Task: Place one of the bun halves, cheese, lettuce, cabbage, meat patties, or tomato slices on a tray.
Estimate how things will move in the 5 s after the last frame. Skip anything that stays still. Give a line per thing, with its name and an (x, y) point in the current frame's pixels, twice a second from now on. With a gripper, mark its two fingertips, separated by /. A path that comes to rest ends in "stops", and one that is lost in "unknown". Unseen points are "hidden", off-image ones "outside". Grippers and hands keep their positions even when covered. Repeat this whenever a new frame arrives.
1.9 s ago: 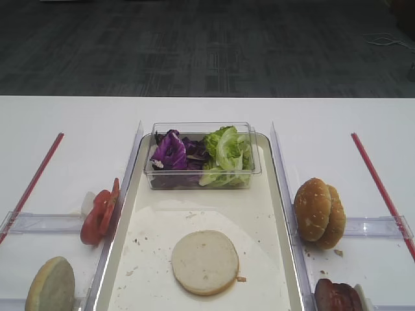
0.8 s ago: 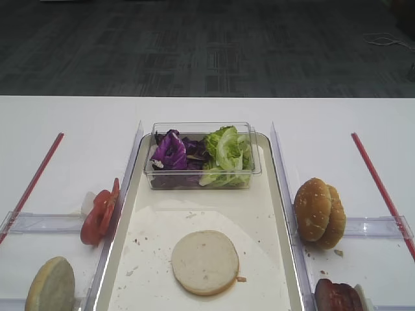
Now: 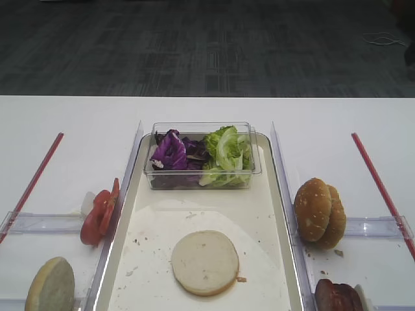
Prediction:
robot's right gripper: outside (382, 52)/outside (373, 62)/outside (359, 75)/(406, 80) (276, 97)/(318, 98) (213, 100)/(253, 103) (201, 129)/(239, 132) (199, 142)/(235, 146) (202, 145)/(237, 148) (207, 143)/(235, 145) (208, 143)/(234, 145)

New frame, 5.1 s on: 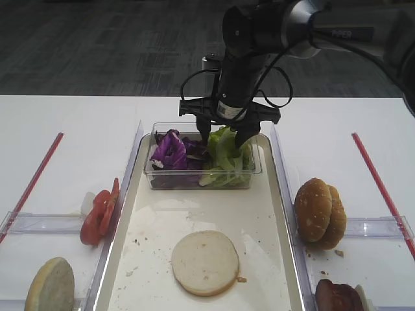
green lettuce leaf: (228, 148) (228, 150) (228, 153) (229, 151) (229, 138) (226, 129) (222, 112) (216, 103) (219, 131) (215, 169) (209, 206)
robot's right gripper: (208, 143)/(233, 145) (214, 152)/(232, 153) (223, 155)/(226, 155) (225, 150)/(227, 150) (227, 133)/(229, 133) (221, 120)/(223, 120) (218, 104)/(220, 105) (207, 90)/(210, 91) (211, 124)/(213, 124) (205, 171)/(208, 171) (205, 219)/(207, 219)

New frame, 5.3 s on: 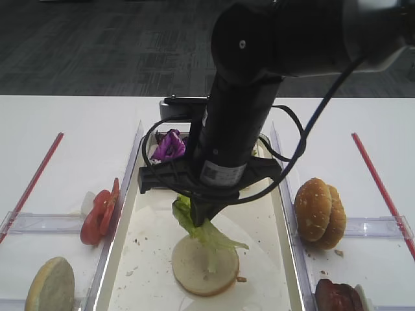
green lettuce leaf: (204, 230) (206, 239) (205, 244) (205, 250) stops
robot's right gripper: (194, 222)/(197, 222) (197, 240)/(200, 240) (199, 247)/(202, 246) (184, 250)/(216, 244) (183, 256)/(225, 248) (172, 185)/(214, 180) (202, 133)/(241, 134) (272, 108)/(308, 110) (340, 96)/(377, 98) (351, 95)/(388, 97) (386, 96)/outside

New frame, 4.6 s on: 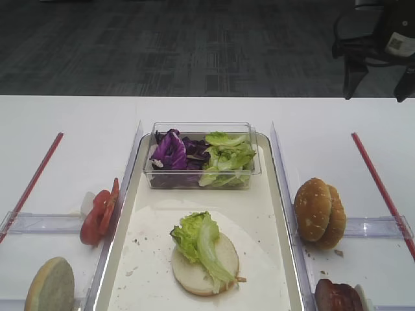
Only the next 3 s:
robot's right gripper: (354, 93)/(392, 95) (405, 99)/outside outside outside outside outside outside

